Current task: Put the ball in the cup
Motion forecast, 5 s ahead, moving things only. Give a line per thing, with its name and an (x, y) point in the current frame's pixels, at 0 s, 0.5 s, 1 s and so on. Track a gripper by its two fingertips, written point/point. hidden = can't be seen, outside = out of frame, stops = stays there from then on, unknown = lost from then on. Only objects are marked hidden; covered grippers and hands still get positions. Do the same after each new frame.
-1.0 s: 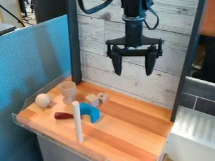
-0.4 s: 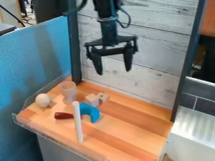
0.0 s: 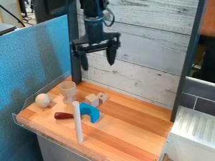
black robot gripper: (86, 70)/(111, 65) (74, 72)/(95, 63) (64, 74)/(78, 63) (54, 77)/(66, 66) (48, 82)/(58, 72) (44, 90)/(53, 79) (35, 99)/(42, 87) (37, 101)/(43, 88) (39, 97)/(44, 86) (40, 106)/(45, 93) (43, 107)/(47, 96)

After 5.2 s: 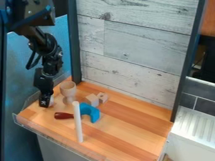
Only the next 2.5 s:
wooden ball: (46, 100) (53, 88) (57, 79) (64, 76) (69, 78) (70, 84)
black robot gripper: (45, 107)/(48, 96) (50, 96)/(54, 85) (55, 87)/(59, 76) (61, 84)/(65, 73) (67, 85)/(71, 75) (66, 87)/(72, 74)

